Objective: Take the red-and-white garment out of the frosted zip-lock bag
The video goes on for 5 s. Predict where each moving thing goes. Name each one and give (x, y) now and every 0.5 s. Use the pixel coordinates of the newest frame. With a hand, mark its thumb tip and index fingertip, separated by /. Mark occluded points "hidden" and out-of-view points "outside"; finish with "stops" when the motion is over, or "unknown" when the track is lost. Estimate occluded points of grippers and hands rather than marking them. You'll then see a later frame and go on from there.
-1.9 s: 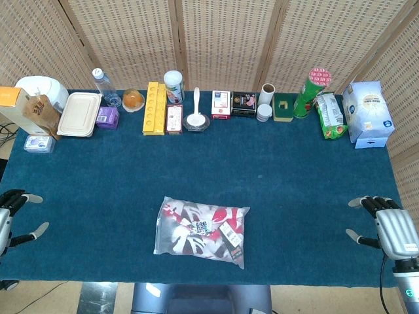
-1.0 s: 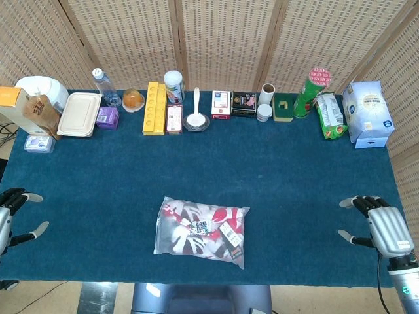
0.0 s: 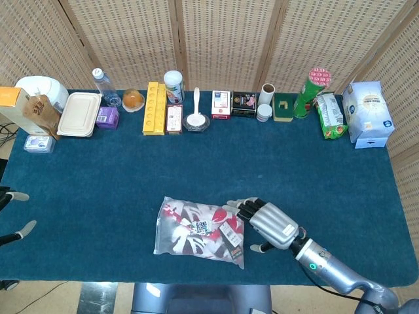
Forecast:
frosted zip-lock bag: (201, 231) (201, 231) (201, 231) (201, 217) (201, 209) (201, 210) (201, 210) (207, 209) (217, 209) (218, 212) (211, 217)
red-and-white patterned garment: (203, 231) (203, 231) (203, 231) (203, 216) (203, 207) (203, 208) (203, 208) (209, 208) (219, 208) (220, 211) (213, 217)
left robot hand: (35, 221)/(29, 198) (19, 228)/(10, 205) (12, 232)/(3, 208) (13, 232)/(3, 208) (12, 233)/(2, 209) (6, 235)/(0, 212) (4, 236)/(0, 212) (20, 230)/(14, 206) (51, 220)/(50, 196) (92, 212)/(94, 190) (134, 210)/(130, 190)
right robot hand: (251, 247)/(223, 207) (228, 255)/(196, 219) (215, 252)/(181, 218) (212, 225)/(188, 191) (209, 213)/(186, 181) (204, 218)/(180, 189) (201, 217)/(181, 196) (210, 214)/(192, 196) (227, 213)/(209, 190) (231, 216)/(214, 191) (226, 222)/(207, 196)

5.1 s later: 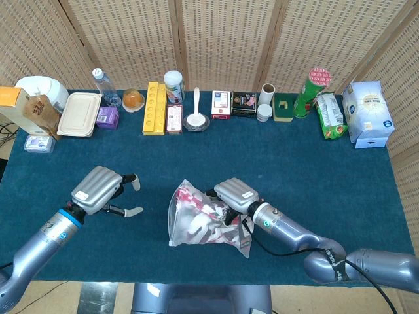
frosted zip-lock bag: (209, 218) (204, 222) (201, 224) (200, 224) (202, 220) (200, 219) (200, 220) (203, 218) (212, 212) (217, 211) (214, 213)
red-and-white patterned garment: (211, 218) (206, 221) (204, 223) (202, 223) (204, 219) (203, 218) (202, 219) (204, 218) (213, 212) (217, 211) (215, 213)
left robot hand: (143, 209)/(137, 190) (164, 210)/(160, 192) (170, 207)/(168, 188) (173, 212)/(176, 187) (174, 216)/(179, 190) (175, 213)/(181, 187) (177, 211)/(182, 190) (172, 206)/(175, 192) (171, 198)/(168, 193) (178, 197)/(176, 192) (180, 199)/(178, 192)
right robot hand: (225, 224)/(206, 197) (220, 226)/(201, 200) (217, 228)/(198, 200) (217, 228)/(197, 200) (220, 224)/(201, 196) (219, 225)/(200, 196) (219, 224)/(201, 195) (221, 223)/(203, 194) (227, 217)/(210, 190) (230, 216)/(214, 189) (228, 218)/(212, 191)

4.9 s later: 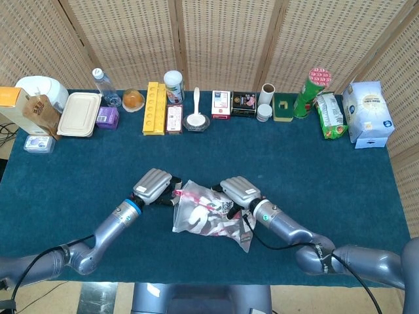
frosted zip-lock bag: (213, 213) (214, 214) (220, 213) stops
red-and-white patterned garment: (215, 213) (215, 214) (221, 213) stops
left robot hand: (179, 198)/(177, 192) (181, 200)/(179, 193) (183, 198)/(179, 193) (186, 199)/(185, 191) (189, 199)/(187, 191) (190, 199)/(188, 191) (190, 199)/(188, 191) (190, 200)/(188, 192) (189, 202)/(187, 193) stops
right robot hand: (228, 218)/(212, 191) (227, 220)/(211, 193) (232, 219)/(215, 193) (239, 216)/(217, 178) (253, 211)/(229, 174) (267, 213)/(246, 184) (269, 218)/(257, 200) (265, 227)/(257, 220) (257, 238)/(247, 229) (251, 238)/(240, 234) (249, 238)/(239, 236)

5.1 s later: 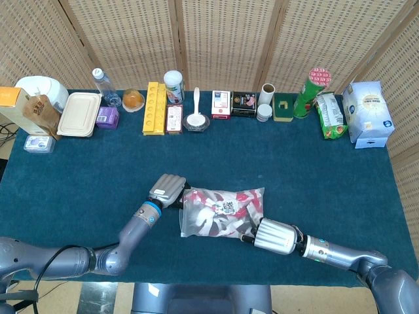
frosted zip-lock bag: (223, 213) (224, 213) (225, 214) (223, 212) (225, 211) (232, 207) (245, 198) (268, 190) (274, 191) (265, 176) (268, 185)
red-and-white patterned garment: (223, 213) (225, 213) (225, 214) (223, 212) (222, 210) (216, 204) (204, 194) (185, 184) (178, 183) (175, 181) (175, 181)
left robot hand: (189, 204)/(187, 195) (189, 204)/(187, 195) (189, 204)/(187, 195) (187, 201)/(185, 193) (184, 197)/(181, 190) (175, 189)/(172, 181) (162, 177)/(160, 169) (147, 168)/(144, 160) (145, 171)/(145, 156) (134, 178)/(134, 133) (96, 189)/(92, 145)
right robot hand: (249, 238)/(240, 236) (257, 234)/(250, 232) (255, 236)/(248, 234) (255, 233)/(248, 231) (259, 232)/(252, 229) (268, 229)/(261, 227) (277, 224)/(271, 222) (302, 214)/(296, 211) (309, 211)/(302, 204) (297, 226)/(292, 185) (302, 217)/(303, 175)

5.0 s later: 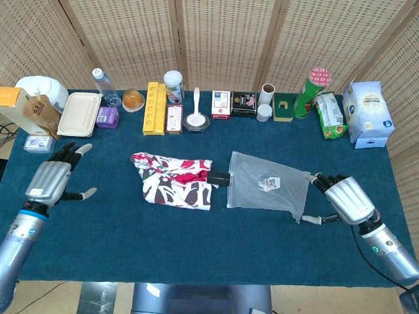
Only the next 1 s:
left robot hand: (96, 189)/(92, 145) (48, 214)/(35, 172) (37, 232)/(21, 195)
right robot hand: (302, 217)/(303, 175) (327, 208)/(340, 174) (351, 217)/(371, 190)

